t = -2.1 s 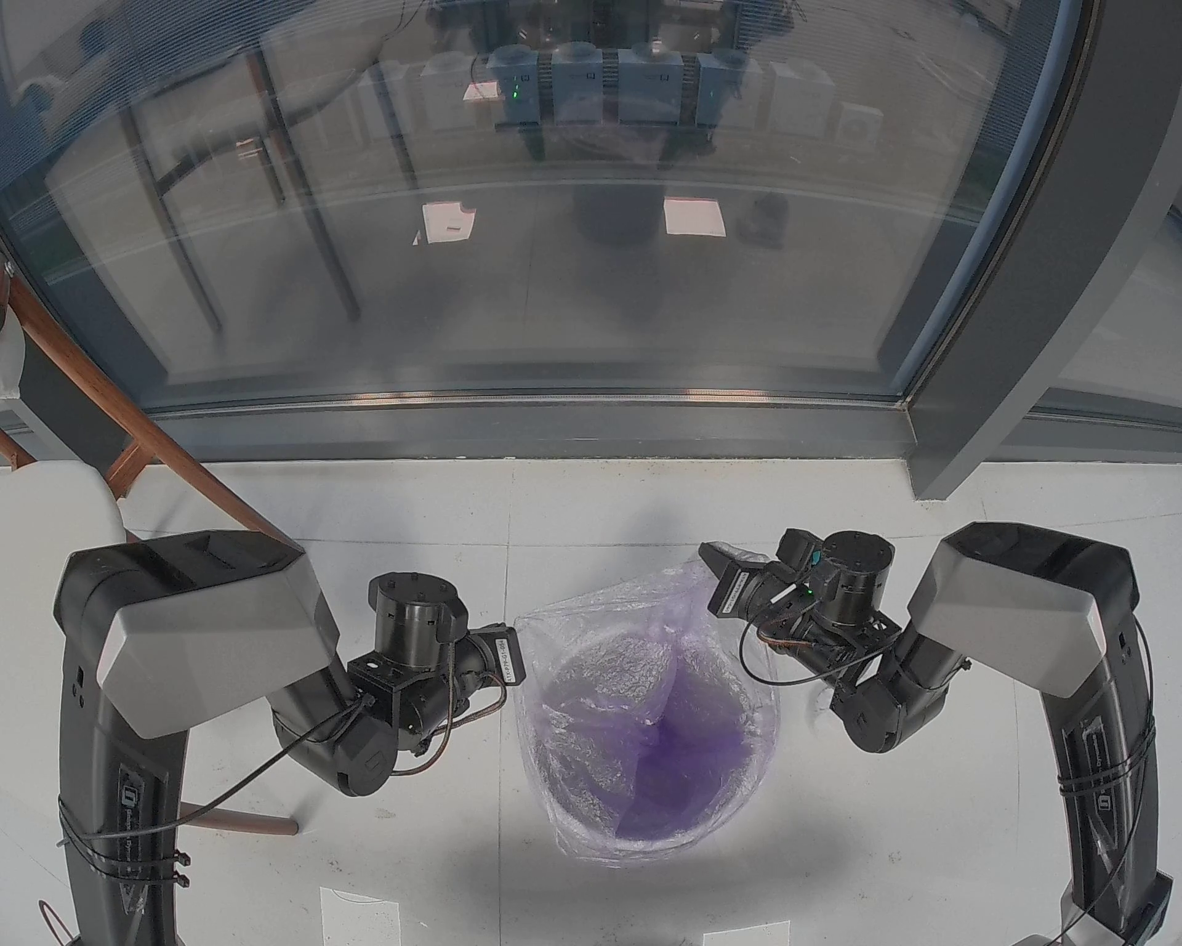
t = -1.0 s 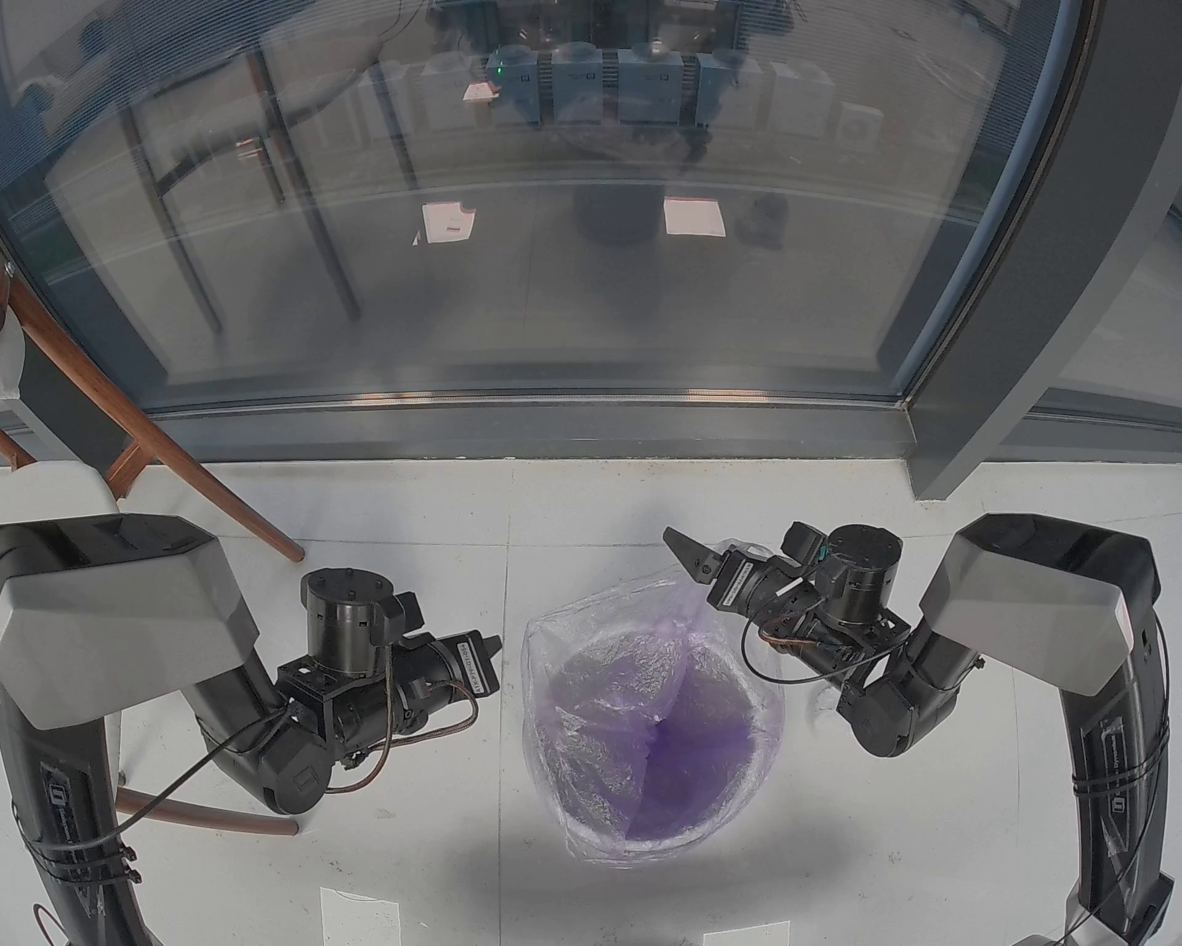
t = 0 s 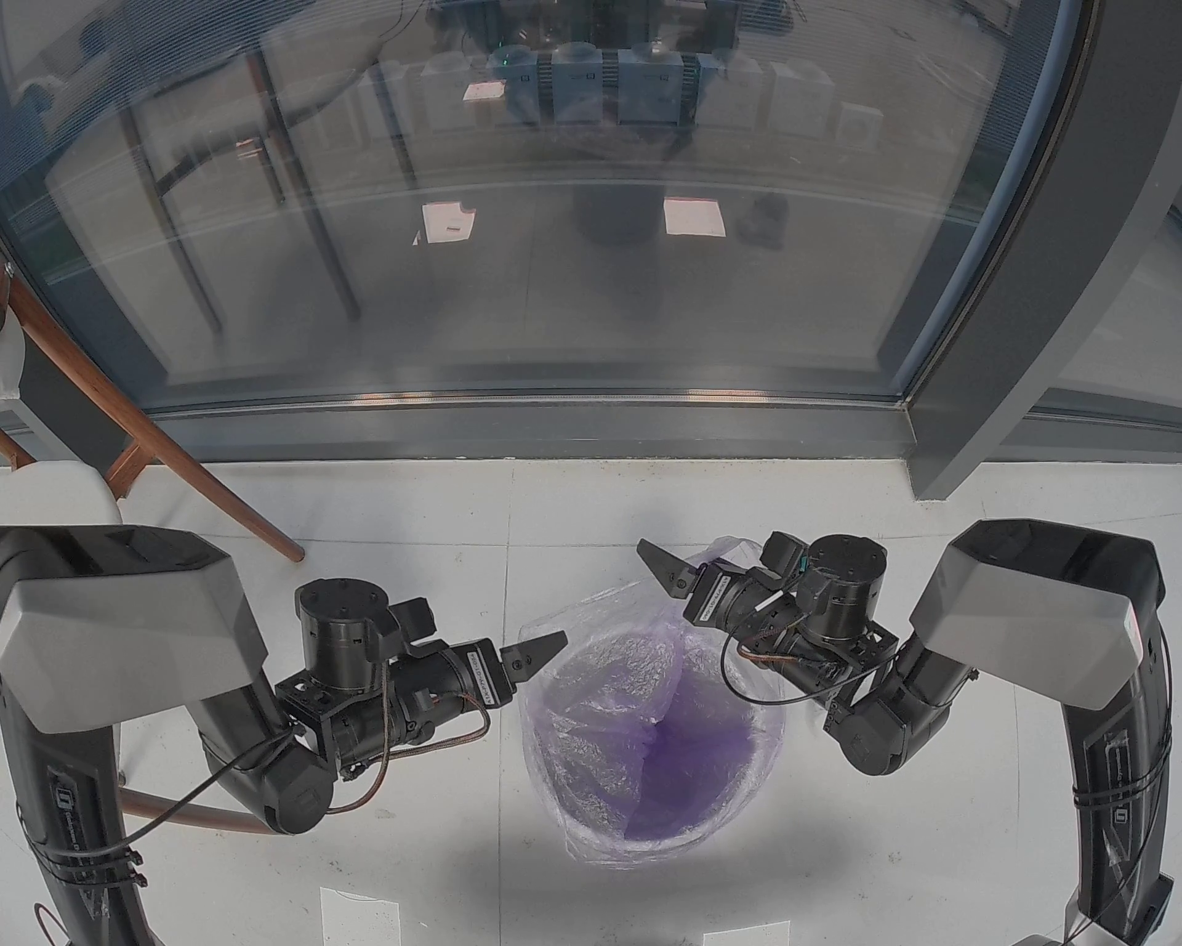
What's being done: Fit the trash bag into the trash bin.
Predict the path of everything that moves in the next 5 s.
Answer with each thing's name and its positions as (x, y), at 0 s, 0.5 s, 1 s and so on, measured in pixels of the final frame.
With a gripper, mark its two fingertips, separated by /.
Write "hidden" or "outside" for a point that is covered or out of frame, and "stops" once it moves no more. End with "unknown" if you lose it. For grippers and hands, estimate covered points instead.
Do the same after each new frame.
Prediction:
purple translucent trash bag: (652, 715) (648, 714) (642, 712) (640, 703) (638, 676) (636, 650) (635, 631) (629, 618) (617, 607) stops
crumpled white paper: hidden hidden hidden hidden hidden hidden (844, 644) (843, 636) (834, 649) (826, 657) (849, 510)
robot's left gripper: (488, 654)/(560, 639) (539, 664)/(547, 663) (499, 668)/(502, 667) (508, 682)/(518, 680) (439, 676)/(510, 654) (381, 647)/(448, 610) (363, 615)/(424, 564) (373, 574)/(428, 513) (366, 572)/(421, 511) (353, 577)/(410, 515) (349, 568)/(407, 506)
robot's right gripper: (643, 546)/(709, 562) (642, 542)/(708, 558) (651, 529)/(716, 547) (675, 527)/(738, 548) (766, 527)/(822, 560) (860, 577)/(916, 620) (844, 566)/(903, 603) (842, 619)/(900, 644) (835, 636)/(882, 656) (844, 679)/(849, 682) (881, 490)/(887, 495)

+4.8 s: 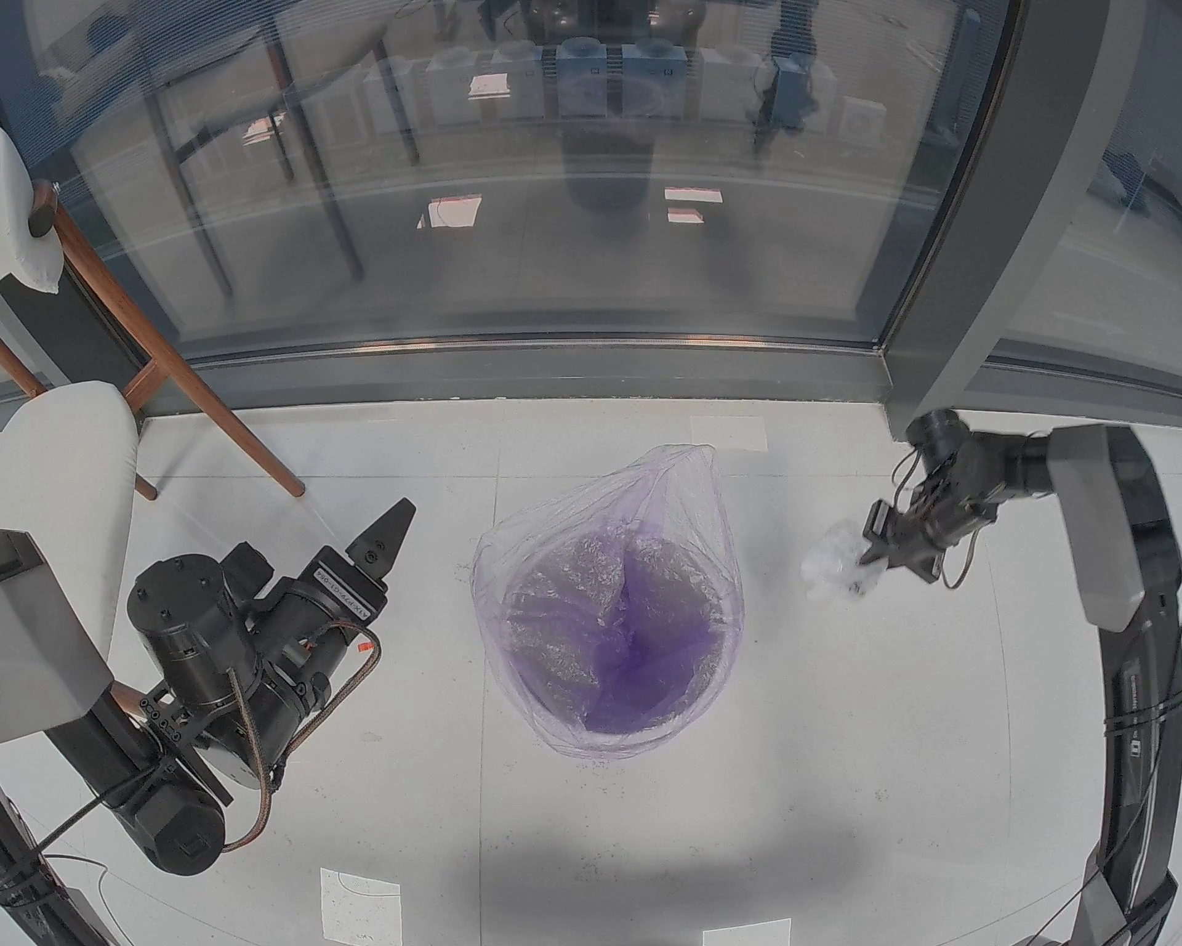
crumpled white paper: (844, 562) (857, 432) (731, 453) (685, 569) (651, 606) (628, 644) (624, 655) (624, 658) (624, 660) stops
robot's left gripper: (349, 572)/(407, 510) (348, 563)/(407, 501) (346, 564)/(406, 500) (342, 565)/(402, 501) (335, 551)/(394, 486) (320, 547)/(377, 480) (243, 509)/(298, 446) (118, 551)/(160, 497) (70, 738)/(127, 736) (67, 794)/(149, 828) (105, 811)/(200, 894)
robot's right gripper: (864, 564)/(870, 568) (879, 439)/(886, 445) (759, 453)/(766, 455) (710, 566)/(717, 566) (674, 601)/(681, 599) (644, 617)/(689, 607) (742, 431)/(820, 437) (1029, 358)/(1084, 389) (1136, 669)/outside (1110, 789)/(1172, 747) (1113, 791)/(1174, 748)

